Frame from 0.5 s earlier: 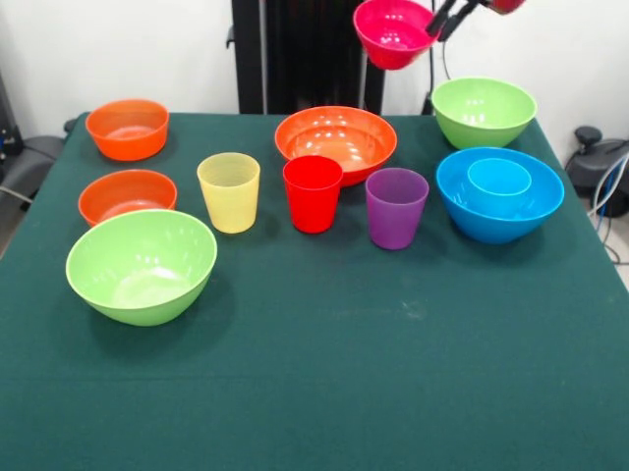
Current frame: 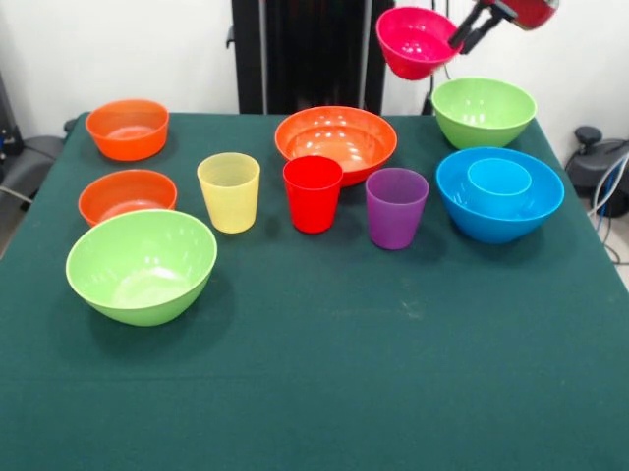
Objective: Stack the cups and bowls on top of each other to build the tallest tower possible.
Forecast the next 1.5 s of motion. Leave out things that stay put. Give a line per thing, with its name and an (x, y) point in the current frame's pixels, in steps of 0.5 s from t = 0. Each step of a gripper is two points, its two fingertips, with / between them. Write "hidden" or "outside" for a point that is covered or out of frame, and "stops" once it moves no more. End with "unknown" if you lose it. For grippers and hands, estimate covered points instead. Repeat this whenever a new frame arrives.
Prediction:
pink bowl: (419, 42) (437, 50) (454, 44) (473, 51)
gripper: (459, 54)/(459, 54) (478, 61)/(478, 61) (501, 54)/(501, 54) (517, 54)/(517, 54)

